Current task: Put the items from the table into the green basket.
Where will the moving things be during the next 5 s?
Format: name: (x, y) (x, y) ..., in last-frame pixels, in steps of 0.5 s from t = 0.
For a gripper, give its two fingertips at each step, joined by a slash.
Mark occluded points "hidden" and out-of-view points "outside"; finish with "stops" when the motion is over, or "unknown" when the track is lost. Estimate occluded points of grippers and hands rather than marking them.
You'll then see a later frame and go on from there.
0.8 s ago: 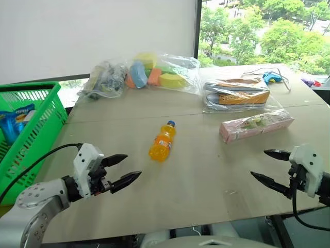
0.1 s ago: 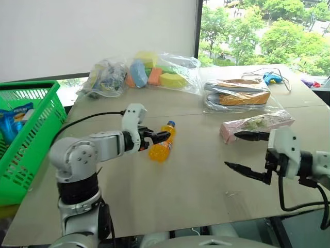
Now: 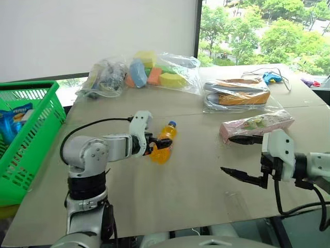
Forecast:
orange soda bottle: (163, 143) (102, 118) (41, 93) (5, 103) (6, 140) hidden hidden hidden hidden hidden hidden
long pink box: (256, 126) (260, 128) (263, 130) (265, 132) (262, 129) (247, 121) (230, 108) (218, 98) (227, 97) (254, 102) (269, 108)
left gripper: (172, 142)/(157, 139) (112, 123)/(97, 120) (52, 104)/(37, 100) (23, 82)/(2, 81) (102, 82)/(76, 85) (219, 119)/(204, 116) (232, 118)/(218, 107) (240, 118)/(224, 105) (224, 117)/(207, 104) (199, 121)/(185, 106) (201, 127)/(187, 111)
right gripper: (220, 167)/(228, 138) (184, 148)/(192, 118) (148, 129)/(157, 97) (130, 119)/(138, 86) (160, 122)/(170, 93) (211, 130)/(228, 108) (235, 149)/(254, 128) (250, 160)/(272, 140) (257, 139)/(273, 117) (263, 120)/(265, 96) (275, 126)/(273, 106)

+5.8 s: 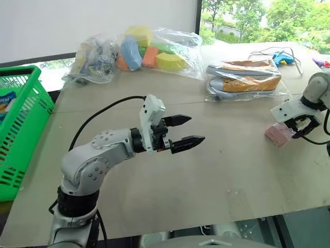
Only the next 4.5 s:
long pink box: (294, 119) (255, 75) (209, 33) (183, 40) (170, 45) (113, 52) (63, 56) hidden hidden hidden
left gripper: (205, 137)/(192, 118) (185, 118)/(169, 105) (169, 92)/(153, 85) (189, 70)/(171, 65) (186, 76)/(167, 77) (131, 89)/(117, 90) (81, 94)/(63, 96) outside (56, 74)/(25, 67) (80, 72)/(51, 65)
right gripper: (294, 137)/(285, 122) (261, 68)/(251, 61) (227, 0)/(214, 0) (204, 0)/(194, 0) (199, 16)/(195, 14) (197, 89)/(208, 75) (187, 114)/(197, 92) (175, 107)/(183, 78) (177, 107)/(185, 80) (178, 106)/(187, 80)

